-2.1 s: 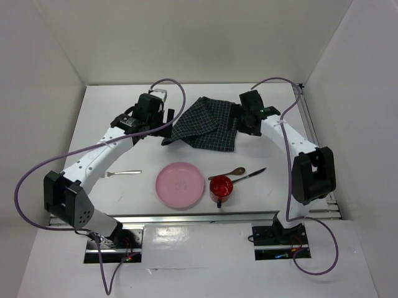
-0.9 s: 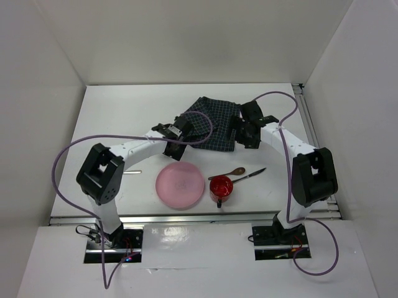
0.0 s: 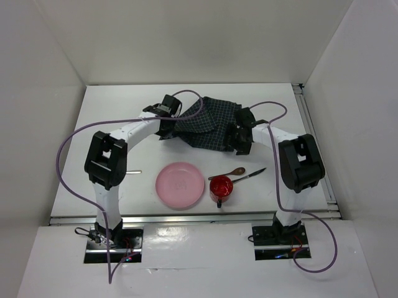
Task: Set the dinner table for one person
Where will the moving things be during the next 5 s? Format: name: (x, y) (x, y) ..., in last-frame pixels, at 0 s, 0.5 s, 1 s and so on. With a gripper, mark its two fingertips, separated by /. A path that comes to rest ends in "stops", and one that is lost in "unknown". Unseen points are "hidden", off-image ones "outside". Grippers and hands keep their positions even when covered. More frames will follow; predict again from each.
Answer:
dark checked cloth placemat: (206, 124) (205, 119) (201, 120) (197, 129) stops
robot's left gripper: (164, 136)/(164, 136) (168, 133)/(168, 133) (153, 107)/(153, 107) (145, 145)/(158, 135) (165, 129)/(165, 129) (161, 149)/(161, 149) (159, 121)/(159, 121) (159, 123)/(159, 123) (154, 107)/(155, 106) (141, 134)/(150, 133) (142, 145)/(160, 143)
robot's right gripper: (222, 148)/(237, 153) (228, 143)/(228, 143) (242, 103)/(242, 103) (232, 139)/(246, 147) (231, 128)/(231, 128) (230, 145)/(230, 145) (234, 134)/(234, 134) (231, 130)/(231, 130) (230, 127)/(231, 128) (233, 130)/(252, 134) (222, 170)/(242, 174)

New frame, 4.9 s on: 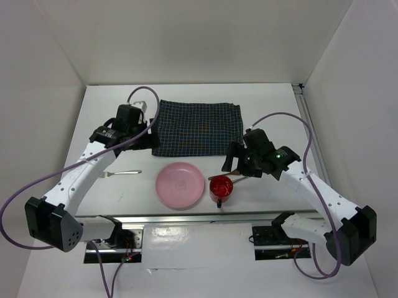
red mug: (221, 189) (222, 189) (223, 169) (223, 129) (229, 108) stops
pink plate: (180, 185) (180, 185) (180, 185) (180, 185) (180, 185) (180, 185) (181, 185) (185, 173) (192, 147) (199, 119) (196, 125)
robot's left gripper: (141, 145)/(160, 143) (144, 150)/(162, 149) (144, 150)/(162, 148) (138, 154)/(158, 151) (139, 175)/(160, 171) (143, 189)/(164, 184) (151, 196)/(165, 192) (161, 188)/(161, 188) (172, 138)/(172, 138) (179, 122)/(179, 122) (169, 129)/(186, 125)
robot's right gripper: (223, 169)/(243, 173) (228, 188)/(241, 191) (235, 187)/(237, 187) (234, 115)/(236, 116) (238, 108)/(240, 109) (239, 111)/(242, 112) (233, 97)/(251, 103) (240, 88)/(261, 94) (257, 105)/(278, 113) (272, 116)/(294, 126) (272, 118)/(295, 127)

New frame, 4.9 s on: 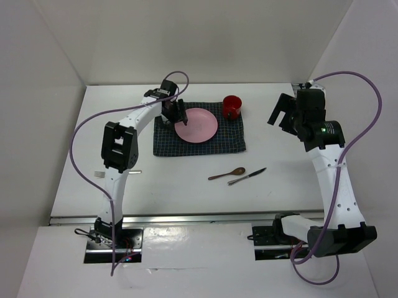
silver fork: (118, 173) (118, 173) (118, 173) (116, 168) (152, 134) (164, 131) (167, 131) stops
wooden spoon: (228, 174) (228, 174) (228, 174) (228, 174) (228, 174) (228, 174) (228, 174) (228, 174) (228, 174) (226, 170) (226, 165)
robot's left gripper: (171, 129)/(186, 125) (129, 148)/(141, 140) (114, 180)/(124, 166) (117, 170)/(117, 170) (149, 122)/(149, 122) (165, 132)/(165, 132) (161, 130)/(170, 131) (149, 115)/(160, 115) (144, 129)/(155, 128) (144, 133)/(155, 132) (143, 133)/(154, 132)
robot's right gripper: (272, 118)/(295, 127) (267, 125)/(289, 133) (263, 126)/(284, 134) (262, 128)/(284, 135) (260, 129)/(281, 137) (262, 129)/(283, 137) (256, 148)/(276, 156) (231, 163)/(246, 169) (218, 170)/(229, 179) (219, 172)/(223, 175) (226, 172)/(226, 172)

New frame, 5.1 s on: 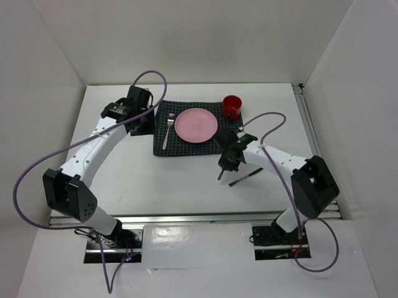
wooden spoon: (226, 164) (222, 135) (224, 133) stops
silver table knife: (247, 176) (247, 176) (247, 176) (247, 176) (246, 176) (245, 175) (250, 174) (250, 174) (250, 175) (248, 173) (249, 159)
robot's right gripper: (225, 168)/(225, 168) (223, 138)/(224, 138) (219, 136)/(232, 137) (236, 155)/(250, 160) (238, 176)/(248, 183) (243, 177)/(243, 177) (241, 150)/(241, 150) (240, 174)/(251, 179) (241, 181)/(247, 184) (244, 181)/(246, 182) (249, 169)/(251, 170)

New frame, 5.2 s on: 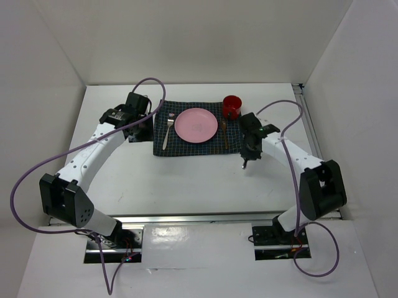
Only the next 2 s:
silver table knife: (249, 153) (239, 139) (235, 132) stops
robot's right gripper: (246, 158)/(248, 159) (236, 144)/(238, 144) (233, 138)/(235, 138) (227, 139)/(244, 138) (255, 129)/(276, 138)

